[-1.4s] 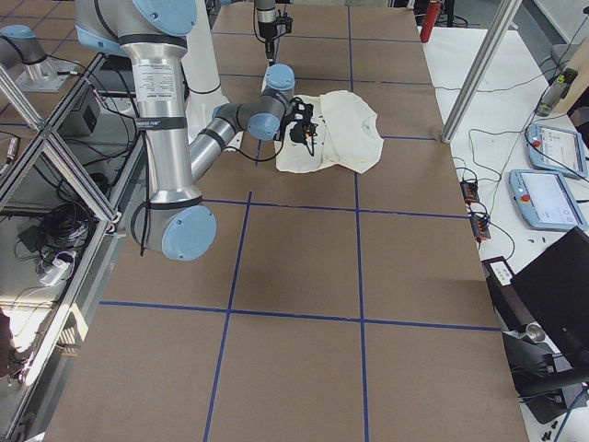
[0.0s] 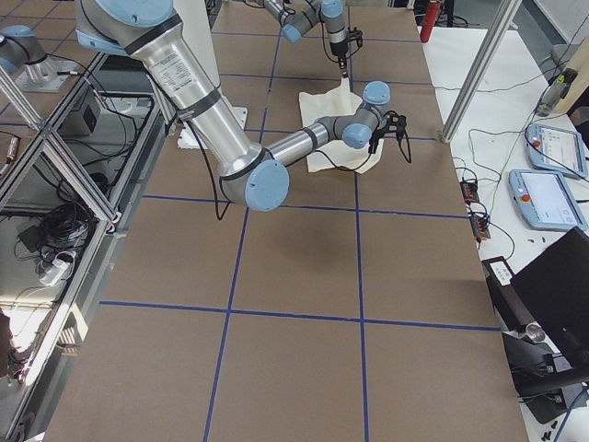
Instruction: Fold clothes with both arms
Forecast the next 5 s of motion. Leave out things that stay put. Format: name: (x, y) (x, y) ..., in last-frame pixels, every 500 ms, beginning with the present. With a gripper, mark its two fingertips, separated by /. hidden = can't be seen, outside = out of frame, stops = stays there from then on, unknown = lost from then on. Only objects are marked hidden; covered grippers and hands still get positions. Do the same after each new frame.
cream T-shirt with black print: (341, 130) (341, 131) (341, 131) (341, 131) (341, 131) (341, 131) (341, 131) (341, 131) (341, 131) (334, 135) (315, 146)
robot's left gripper: (346, 77)/(346, 77) (353, 82)/(353, 82) (354, 83)/(354, 83) (355, 83)/(355, 83) (358, 80)/(359, 83) (360, 66)/(363, 76) (357, 58)/(360, 68) stops
robot's right gripper: (374, 151)/(373, 151) (377, 158)/(377, 159) (378, 159)/(377, 160) (378, 160)/(378, 160) (376, 150)/(374, 164) (355, 146)/(352, 165) (328, 156)/(325, 175) (317, 160)/(314, 176) (314, 166)/(313, 172) (312, 167)/(312, 168) (278, 174)/(278, 175)

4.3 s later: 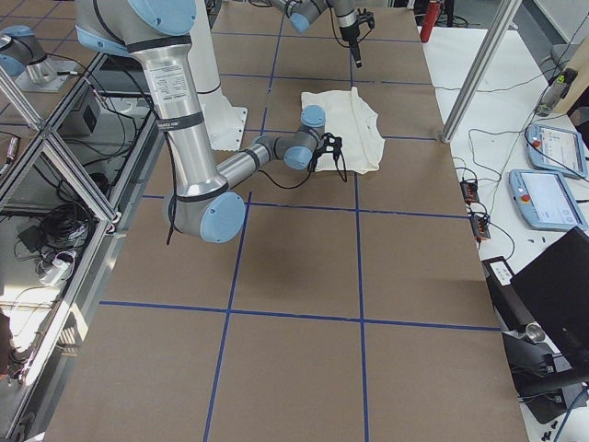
cream T-shirt with black print: (341, 131) (323, 142) (304, 152) (295, 157) (289, 159) (284, 161) (284, 161) (284, 161) (284, 161) (290, 157) (296, 153)
robot's left gripper: (356, 57)/(359, 67) (356, 56)/(359, 67) (354, 58)/(356, 68) (347, 64)/(350, 74) (329, 79)/(331, 88) (295, 100)/(298, 108) (285, 106)/(287, 113) (284, 108)/(286, 114) (284, 110)/(285, 114) (284, 112)/(284, 112) (295, 108)/(295, 108)
robot's right gripper: (313, 168)/(313, 169) (297, 171)/(297, 171) (251, 176)/(251, 176) (230, 174)/(230, 174) (251, 149)/(247, 162) (285, 133)/(277, 154) (289, 131)/(281, 153) stops

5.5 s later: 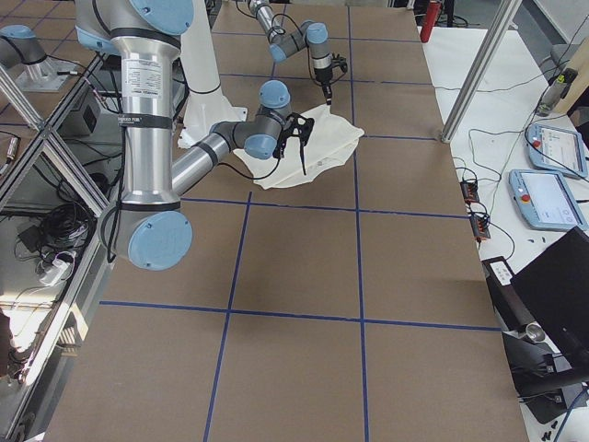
cream T-shirt with black print: (302, 148) (314, 144) (327, 139) (339, 135) stops
robot's left gripper: (330, 104)/(330, 104) (367, 103)/(367, 103) (384, 108)/(384, 108) (391, 108)/(391, 108) (393, 97)/(396, 103) (375, 76)/(377, 84) (355, 66)/(355, 72) (348, 62)/(348, 68) (347, 63)/(347, 69) stops
robot's right gripper: (290, 134)/(282, 156) (291, 136)/(282, 157) (291, 136)/(283, 158) (291, 137)/(283, 158) (297, 137)/(289, 158) (304, 133)/(298, 153) (304, 129)/(300, 145) (291, 130)/(290, 144) (287, 136)/(288, 148) (286, 140)/(286, 151) (285, 143)/(286, 154)

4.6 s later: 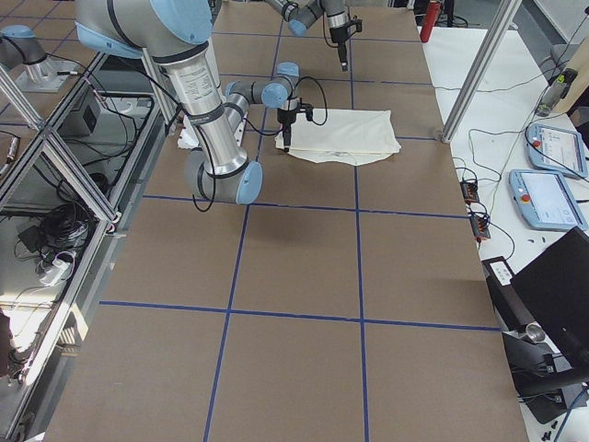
robot's left gripper: (346, 65)/(345, 71) (345, 67)/(344, 72) (343, 68)/(343, 74) (341, 71)/(340, 76) (341, 71)/(340, 77) (339, 73)/(338, 78) (311, 91)/(316, 96) (286, 103)/(293, 111) (285, 104)/(291, 112) (284, 105)/(290, 113) (281, 107)/(286, 114)
robot's right gripper: (285, 140)/(286, 152) (285, 143)/(286, 154) (286, 144)/(287, 155) (288, 148)/(289, 159) (288, 158)/(289, 169) (293, 147)/(293, 158) (295, 124)/(296, 139) (295, 115)/(296, 131) stops

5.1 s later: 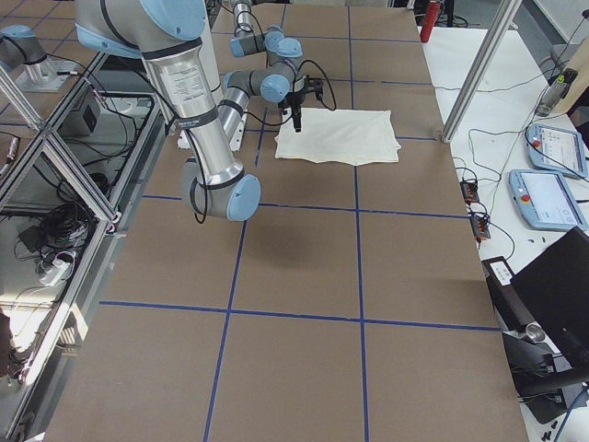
robot's right gripper: (297, 115)/(298, 131) (297, 115)/(298, 131) (298, 115)/(299, 132) (298, 116)/(299, 132) (297, 117)/(299, 133) (297, 117)/(297, 134) (289, 119)/(285, 135) (285, 126)/(280, 141) (285, 135)/(279, 150) (285, 140)/(279, 154) (292, 141)/(286, 156)

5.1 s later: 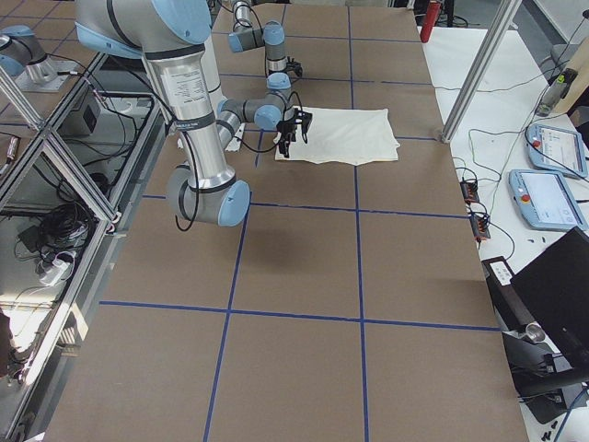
robot's left gripper: (282, 109)/(282, 109) (282, 109)/(282, 109) (282, 108)/(282, 109) (282, 108)/(282, 109) (282, 109)/(282, 109) (282, 109)/(282, 109) (282, 109)/(282, 109) (282, 108)/(282, 108) (272, 102)/(273, 102) (255, 98)/(255, 98) (262, 94)/(262, 95)
robot's right gripper: (293, 142)/(287, 157) (294, 144)/(288, 159) (292, 146)/(286, 160) (289, 146)/(283, 161) (289, 148)/(284, 161) (288, 151)/(284, 159) (288, 152)/(288, 153) (288, 149)/(288, 150) (282, 141)/(281, 142) (264, 135)/(264, 136) (279, 135)/(279, 136)

